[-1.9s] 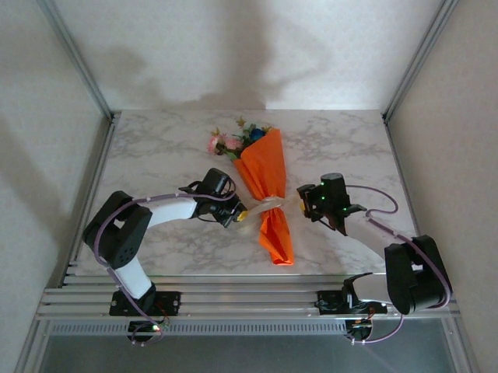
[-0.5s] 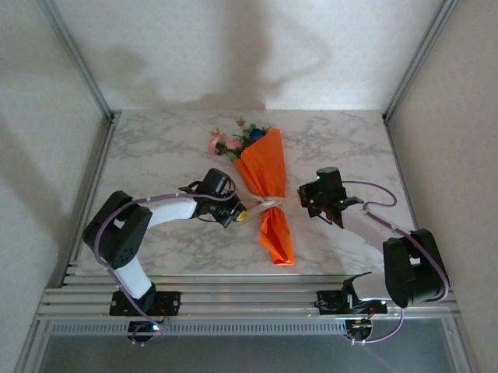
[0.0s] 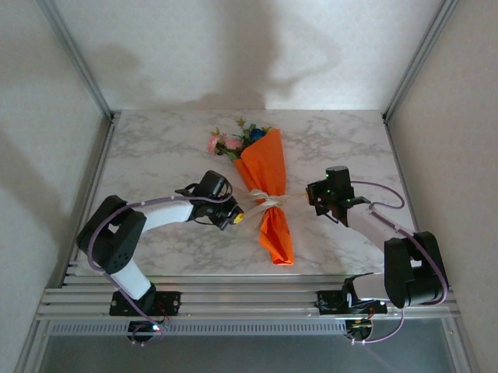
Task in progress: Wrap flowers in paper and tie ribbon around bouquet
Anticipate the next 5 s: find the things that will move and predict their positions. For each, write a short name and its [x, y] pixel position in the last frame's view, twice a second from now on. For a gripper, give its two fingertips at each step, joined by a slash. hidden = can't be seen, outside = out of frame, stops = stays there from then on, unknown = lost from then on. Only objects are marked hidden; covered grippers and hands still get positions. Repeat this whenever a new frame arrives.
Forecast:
robot's left gripper: [242, 216]/[242, 216] [236, 223]/[241, 217] [225, 202]/[230, 189] [253, 208]/[254, 193] [252, 205]/[252, 193] [252, 201]/[252, 199] [245, 197]/[245, 197] [244, 207]/[244, 191] [251, 206]/[252, 195] [247, 199]/[247, 199] [242, 200]/[242, 200]

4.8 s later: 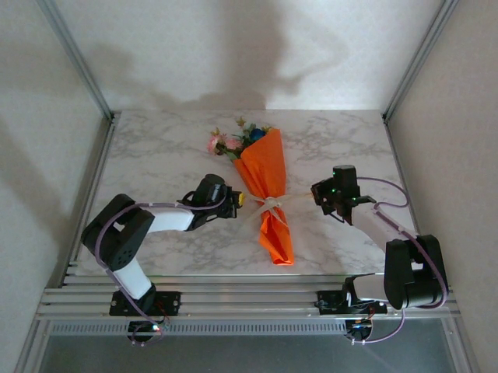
cream ribbon: [270, 204] [271, 204] [272, 203] [272, 202] [273, 201] [273, 201] [273, 200] [273, 200] [275, 199] stops
robot's left gripper: [242, 197]/[242, 197] [241, 200]/[241, 200] [237, 200]/[237, 200] [235, 202]/[235, 202] [236, 198]/[236, 198] [235, 198]/[235, 198] [234, 198]/[234, 198] [232, 199]/[232, 199] [228, 198]/[228, 198] [240, 211]/[243, 193] [248, 205]/[249, 196]
robot's right gripper: [313, 192]/[313, 192] [316, 191]/[316, 192] [321, 191]/[321, 191] [323, 192]/[323, 192] [325, 192]/[325, 192] [326, 194]/[326, 194] [329, 193]/[329, 194] stops

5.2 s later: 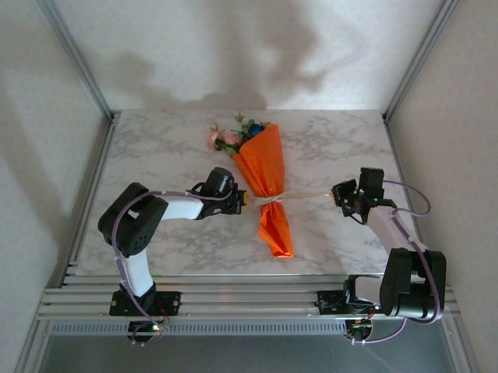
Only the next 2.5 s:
cream ribbon: [278, 198] [275, 197] [272, 197] [267, 197] [262, 196] [261, 196]
robot's left gripper: [246, 197]/[246, 197] [237, 195]/[237, 195] [236, 195]/[236, 195] [233, 198]/[235, 186] [205, 157]/[216, 132] [123, 210]/[150, 195]
robot's right gripper: [333, 193]/[333, 193] [331, 194]/[331, 194] [331, 194]/[332, 194] [331, 184]/[333, 193] [343, 139]/[363, 160] [346, 207]/[373, 216]

